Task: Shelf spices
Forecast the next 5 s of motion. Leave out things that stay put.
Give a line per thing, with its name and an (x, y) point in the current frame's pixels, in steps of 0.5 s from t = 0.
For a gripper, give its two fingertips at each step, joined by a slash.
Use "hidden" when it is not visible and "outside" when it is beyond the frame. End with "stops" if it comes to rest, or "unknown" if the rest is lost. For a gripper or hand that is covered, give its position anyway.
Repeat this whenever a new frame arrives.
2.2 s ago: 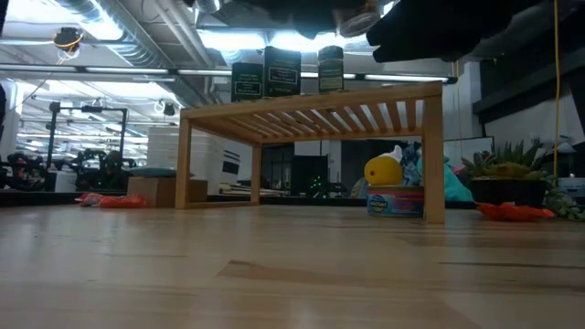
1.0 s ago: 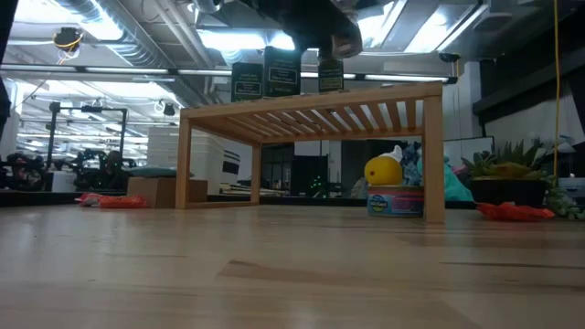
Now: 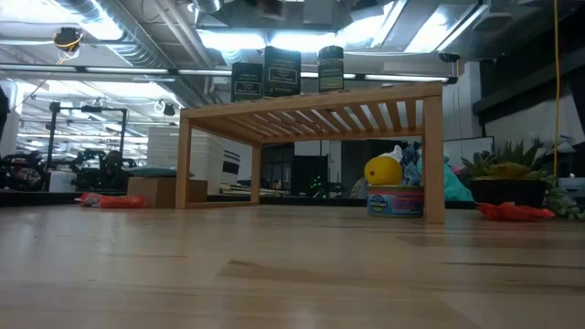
clear jar of orange spice: (270, 1) (249, 26) (229, 50) (221, 65) (222, 73) (222, 80) (222, 85) stops
robot's left gripper: (282, 15)/(282, 9) (228, 45)/(226, 42) (226, 84)/(226, 87) (227, 70)/(228, 68) (233, 84)/(233, 81) (234, 87)/(233, 82) (232, 90)/(233, 82) (232, 88)/(233, 81) (217, 36)/(217, 26) (140, 30)/(132, 13) (135, 52)/(118, 29)

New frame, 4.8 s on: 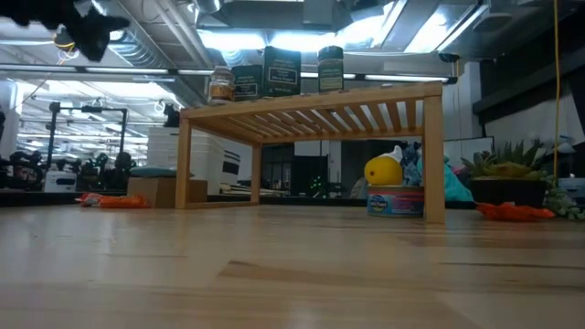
robot's left gripper: (132, 25)/(116, 1) (143, 70)/(119, 54) (121, 49)/(84, 31) (142, 67)/(118, 50) (147, 73)/(126, 59) (148, 78)/(127, 65) (149, 91)/(128, 78) (149, 103)/(128, 90) (150, 104)/(130, 91) (151, 98)/(131, 86) (152, 95)/(132, 83)
robot's right gripper: outside outside outside outside outside outside outside outside outside outside outside/(512, 55)

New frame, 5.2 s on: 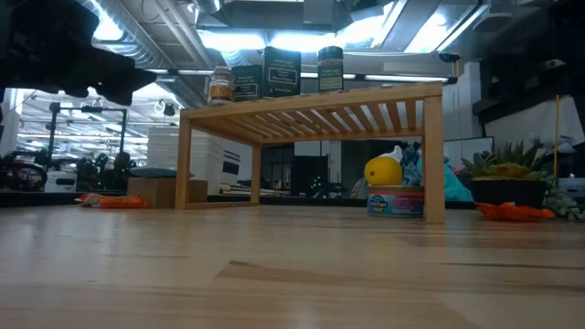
robot's left gripper: (155, 81)/(135, 71) (168, 86)/(157, 81) (164, 112)/(152, 106) (163, 122)/(152, 115) (162, 133)/(151, 126) stops
robot's right gripper: (544, 46)/(488, 65) (546, 44)/(489, 63) (544, 50)/(487, 72) (519, 111)/(474, 128) (520, 101)/(473, 117) (526, 72)/(476, 87) (510, 82)/(469, 99) (510, 81)/(469, 100) (513, 61)/(471, 82) (517, 37)/(474, 61) (517, 45)/(474, 68)

